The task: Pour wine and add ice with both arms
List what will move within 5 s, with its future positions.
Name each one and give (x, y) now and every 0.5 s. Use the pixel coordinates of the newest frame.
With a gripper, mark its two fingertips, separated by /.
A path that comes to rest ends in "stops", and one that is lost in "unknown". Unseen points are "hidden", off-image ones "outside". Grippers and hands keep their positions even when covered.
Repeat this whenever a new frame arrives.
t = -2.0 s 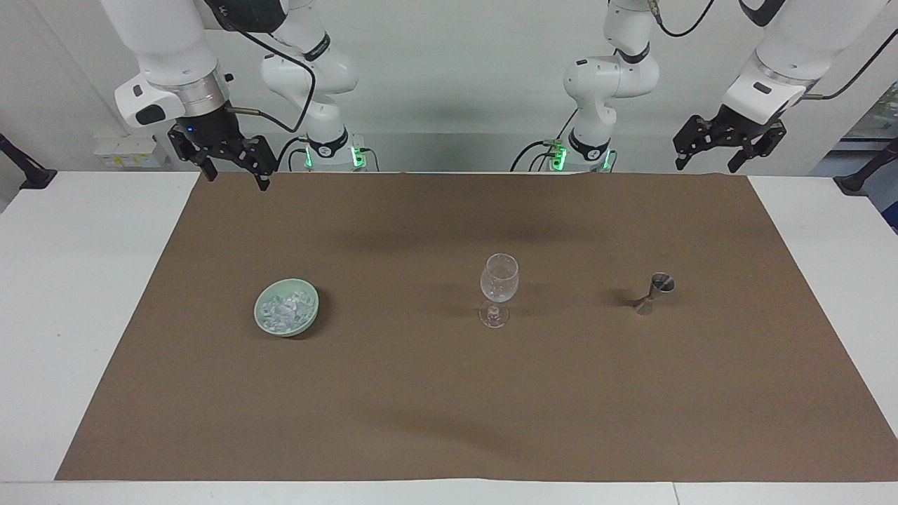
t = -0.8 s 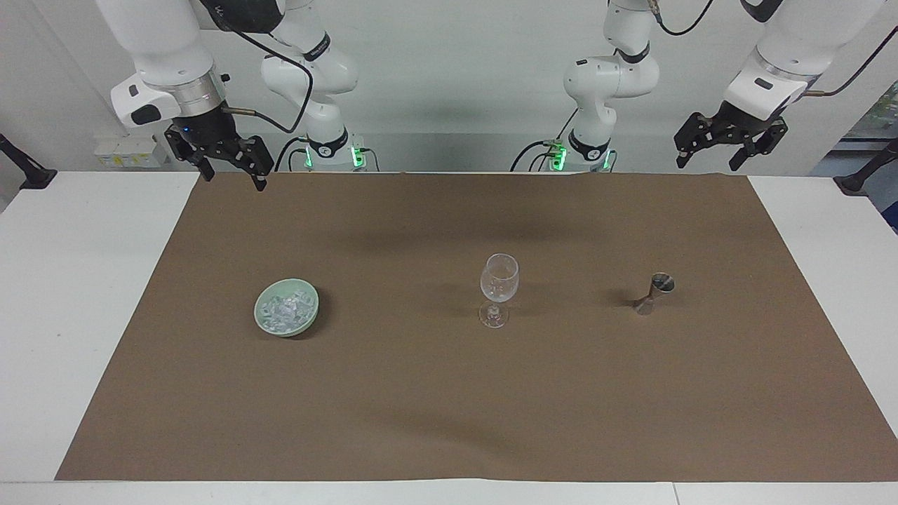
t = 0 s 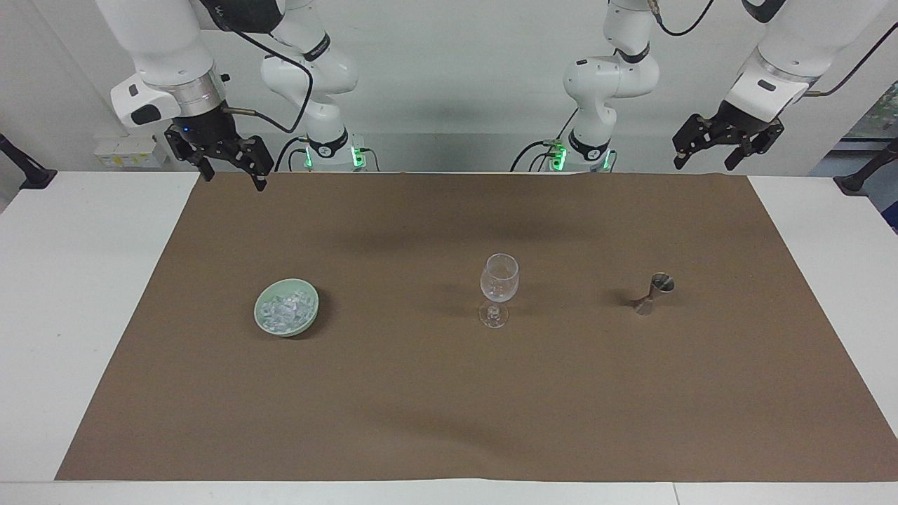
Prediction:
robot's left gripper: (680, 165)/(727, 166) (672, 177)/(713, 171) (670, 199)/(696, 179) (684, 210)/(700, 188) (702, 239)/(705, 211) (714, 266)/(708, 234) (727, 293)/(713, 258) (738, 303)/(718, 268) (723, 297)/(705, 261) (686, 310)/(671, 274) (668, 313)/(655, 278)

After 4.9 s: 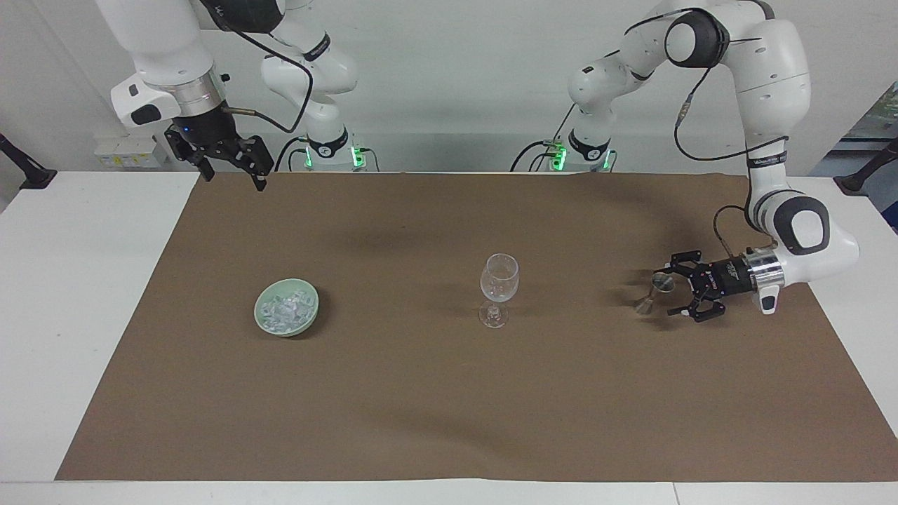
metal jigger: (654, 293) (654, 293) (654, 293) (654, 293) (654, 293) (654, 294) (658, 295) (662, 289) (652, 277) (632, 269) (602, 266)
robot's left gripper: (669, 312)/(656, 277) (667, 315)/(653, 280) (666, 316)/(651, 282) (663, 315)/(648, 282) (655, 311)/(645, 288) (648, 305)/(644, 296) (650, 305)/(646, 296) (660, 301)/(656, 292) (647, 289)/(643, 279) (627, 281)/(623, 271) (596, 278)/(592, 267)

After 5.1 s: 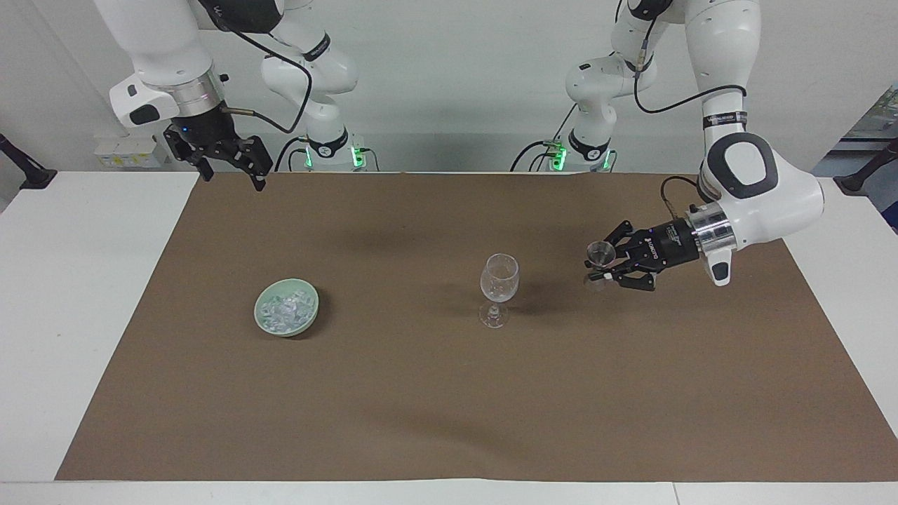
metal jigger: (598, 265) (578, 266) (562, 265) (553, 265) (543, 265) (536, 265) stops
robot's left gripper: (592, 278)/(588, 267) (570, 281)/(566, 270) (557, 280)/(553, 269) (548, 279)/(544, 269) (539, 280)/(536, 269) (534, 279)/(532, 269) (533, 278)/(531, 269) stops

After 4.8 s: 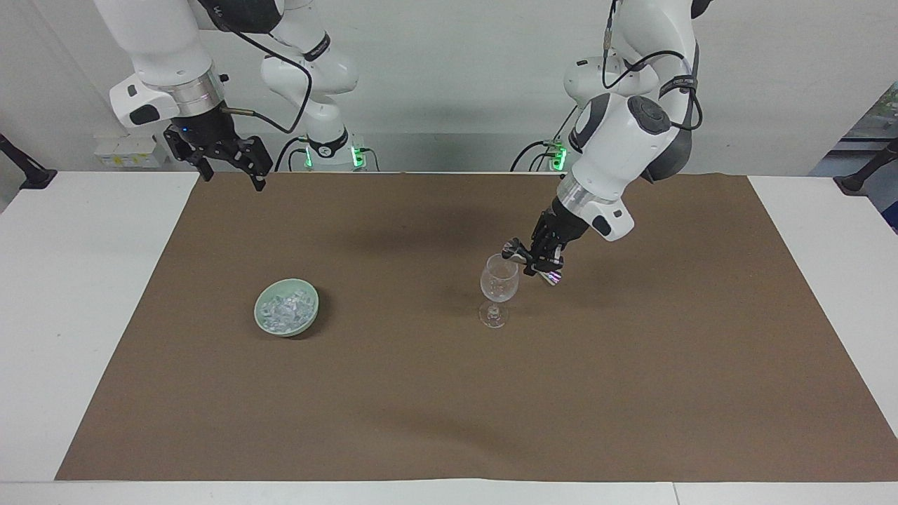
robot's left gripper: (529, 274)/(528, 265) (529, 274)/(529, 266) (531, 275)/(530, 267) (537, 279)/(535, 271) (542, 282)/(539, 274) stops

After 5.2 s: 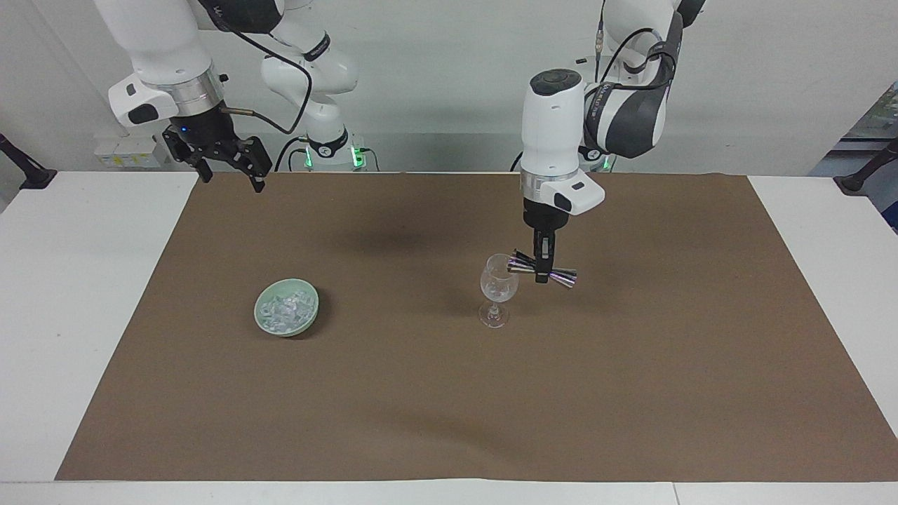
metal jigger: (542, 271) (543, 271) (543, 269) (541, 269) (540, 267) (539, 268) (539, 268) (537, 266) (542, 262) (575, 259) (612, 251)
robot's left gripper: (542, 282)/(542, 274) (544, 282)/(544, 274) (544, 281)/(544, 273) (543, 280)/(543, 272) (541, 278)/(542, 270) (541, 280)/(541, 272) (541, 280)/(541, 272) (538, 278)/(538, 271) (539, 275)/(539, 266) (567, 271)/(567, 262) (611, 261)/(610, 252)
robot's right gripper: (210, 179)/(259, 188) (211, 179)/(260, 188) (211, 179)/(260, 188) (211, 179)/(260, 188) (211, 179)/(260, 189) (212, 179)/(260, 189) (212, 180)/(260, 189) (210, 180)/(258, 189) (196, 185)/(244, 194) (194, 193)/(242, 202) (194, 195)/(242, 205)

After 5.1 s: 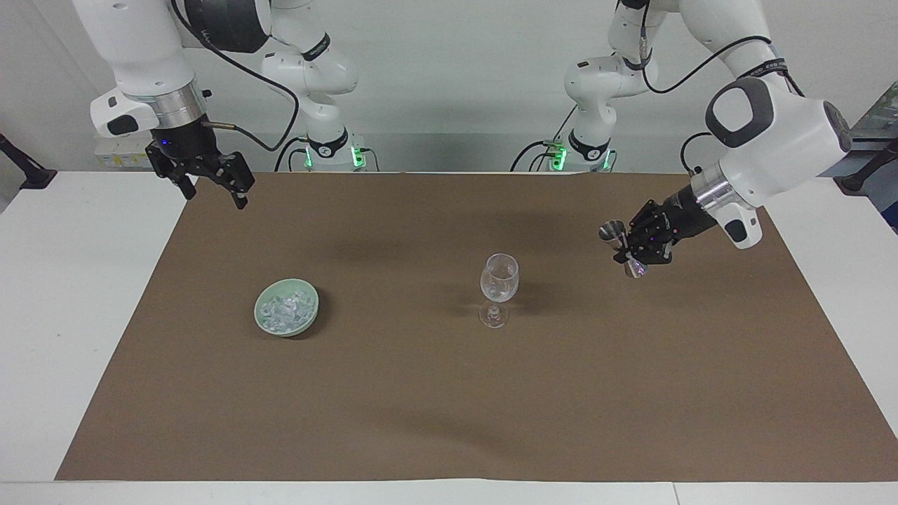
metal jigger: (623, 248) (639, 250) (646, 259) (652, 270) (658, 276) (659, 283) (654, 287) (646, 289) stops
robot's left gripper: (618, 260)/(617, 251) (636, 262)/(634, 253) (638, 274)/(635, 265) (645, 281)/(641, 272) (653, 289)/(648, 280) (658, 294)/(652, 285) (654, 298)/(647, 289) (642, 299)/(636, 290) (642, 299)/(635, 291) (642, 300)/(634, 290) (654, 306)/(631, 278)
robot's right gripper: (193, 196)/(241, 205) (192, 198)/(241, 207) (193, 198)/(241, 207) (193, 198)/(241, 207) (196, 213)/(243, 222) (215, 254)/(259, 262) (231, 271)/(272, 278) (246, 288)/(282, 294) (263, 302)/(297, 306) (267, 304)/(297, 307) (272, 306)/(295, 308)

